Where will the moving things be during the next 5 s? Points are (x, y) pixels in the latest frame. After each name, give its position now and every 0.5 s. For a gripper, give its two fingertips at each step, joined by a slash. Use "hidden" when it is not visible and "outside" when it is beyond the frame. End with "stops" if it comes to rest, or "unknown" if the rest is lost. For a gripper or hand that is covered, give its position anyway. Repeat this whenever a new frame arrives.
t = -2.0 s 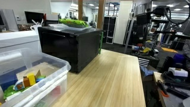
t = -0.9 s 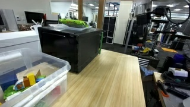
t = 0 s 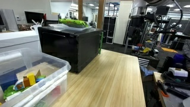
black microwave door with green handle: (89, 48) (89, 48) (89, 48) (89, 48) (89, 48) (89, 48) (89, 48) (90, 49) (93, 50) (95, 50) (97, 51)
gripper: (134, 44)/(130, 44) (125, 43)/(121, 43) (118, 40)/(114, 41) (110, 39)/(106, 41) (104, 39)/(101, 41) (101, 37)/(99, 38) (101, 37)/(100, 38) (101, 38)/(101, 38) (110, 40)/(110, 40) (118, 39)/(118, 40) (118, 30)/(118, 30)

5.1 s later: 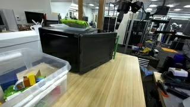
gripper: (116, 30)/(116, 29) (108, 34)/(105, 32) (105, 31)/(101, 29) (108, 26)/(105, 23) (107, 26)/(103, 22) (105, 30)/(100, 27) (103, 31)/(98, 27) (102, 28)/(97, 24) (101, 29)/(97, 26) (103, 34)/(98, 31) (107, 35)/(104, 32)

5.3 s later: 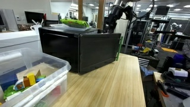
black microwave door with green handle: (99, 51) (103, 53) (106, 54) (107, 54) (109, 55) (110, 56) (113, 58) (115, 60) (117, 62) stops
gripper: (109, 35)/(106, 32) (114, 39)/(112, 36) (116, 40)/(115, 36) (118, 40)/(118, 35) (121, 38)/(122, 32) (125, 42)/(127, 37) (133, 49)/(140, 44) (141, 49)/(153, 43) (147, 50)/(164, 43) (146, 46)/(160, 39) (132, 34)/(137, 26)

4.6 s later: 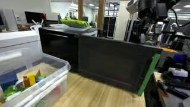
gripper: (144, 43)/(157, 36) (129, 33)/(132, 25) (116, 32)/(113, 24) (111, 24)/(107, 14) (106, 27)/(100, 19) (99, 24)/(93, 14) (97, 24)/(90, 14) (94, 26)/(87, 16) (94, 26)/(86, 16) (95, 24)/(88, 14) (96, 23)/(89, 13)

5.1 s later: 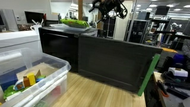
gripper: (96, 23)/(89, 13) (96, 22)/(90, 12) (96, 22)/(90, 12) (96, 24)/(90, 14) (97, 27)/(90, 16) (102, 25)/(96, 14) (109, 29)/(104, 19) (111, 29)/(106, 18) (111, 27)/(106, 16) (106, 26)/(100, 16) (102, 24)/(96, 13)

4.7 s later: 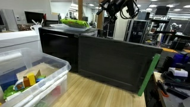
gripper: (103, 26)/(97, 15) (102, 22)/(96, 11) (104, 24)/(100, 14) (101, 28)/(96, 19) (97, 24)/(93, 14) (94, 26)/(89, 17) (90, 23)/(85, 12) (89, 23)/(83, 12) (89, 23)/(82, 13) (91, 26)/(84, 16) (89, 27)/(82, 17)

